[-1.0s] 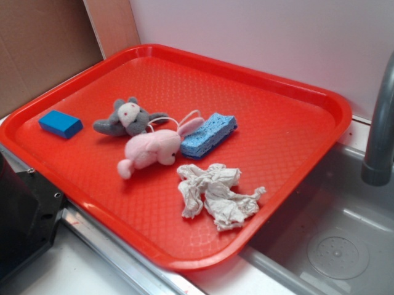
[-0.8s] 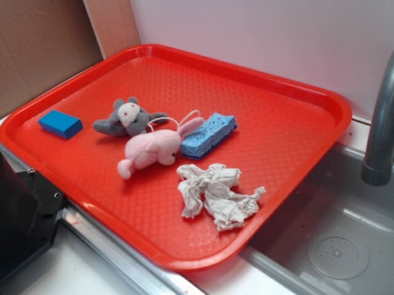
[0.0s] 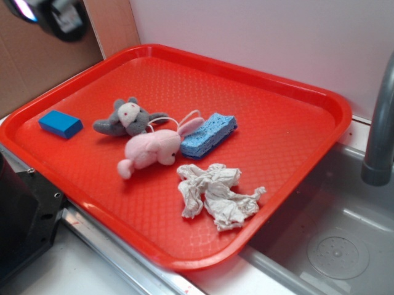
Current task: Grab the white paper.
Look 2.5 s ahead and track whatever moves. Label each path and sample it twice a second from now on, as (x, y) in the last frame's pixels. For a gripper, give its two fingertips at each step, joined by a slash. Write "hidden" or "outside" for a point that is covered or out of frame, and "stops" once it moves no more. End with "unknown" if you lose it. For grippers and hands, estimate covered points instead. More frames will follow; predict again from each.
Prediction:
crumpled white paper: (217, 196) (217, 196) (217, 196) (215, 192) (207, 167) (194, 121)
robot's right gripper: (50, 25)/(80, 37) (149, 104)/(188, 124) (195, 158)/(232, 187) (214, 184)/(240, 208) (212, 178)/(226, 190) (184, 102)/(197, 108)

